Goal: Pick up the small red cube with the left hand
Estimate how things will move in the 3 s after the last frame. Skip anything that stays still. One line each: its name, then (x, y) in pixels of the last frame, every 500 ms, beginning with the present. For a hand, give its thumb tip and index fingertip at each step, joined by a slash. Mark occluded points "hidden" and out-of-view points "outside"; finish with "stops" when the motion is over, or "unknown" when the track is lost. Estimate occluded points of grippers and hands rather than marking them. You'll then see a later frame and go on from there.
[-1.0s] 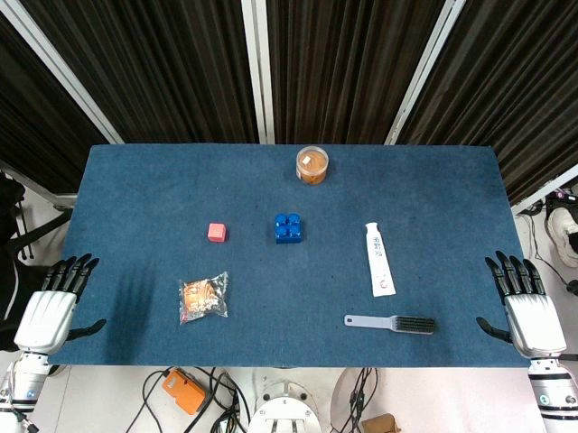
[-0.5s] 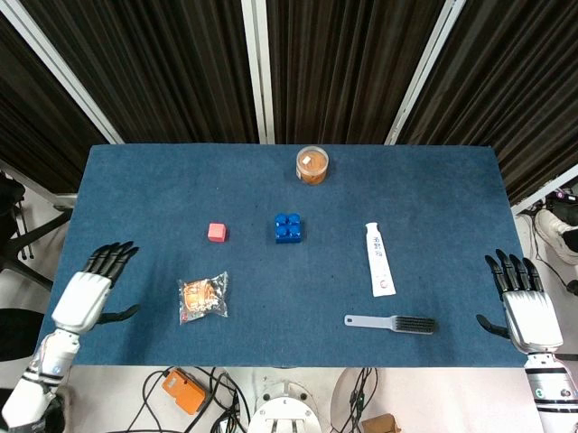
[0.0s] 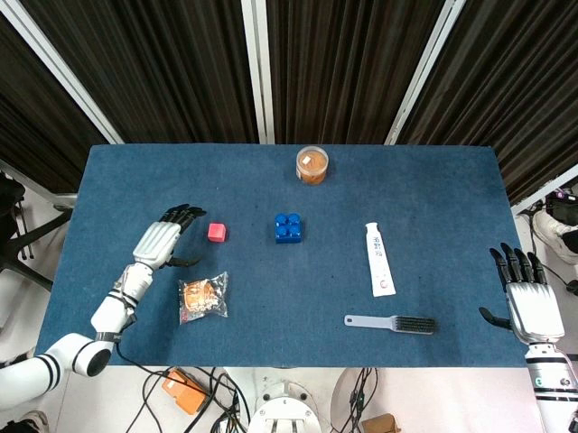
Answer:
small red cube: (217, 233) (217, 233) (216, 234) (198, 251) (161, 295) (164, 303) (164, 303)
left robot hand: (200, 259)/(205, 213) (214, 250)/(219, 218) (216, 244)/(220, 224) (200, 261)/(202, 241) (164, 304)/(167, 285) (165, 318)/(170, 288) (163, 327)/(171, 281)

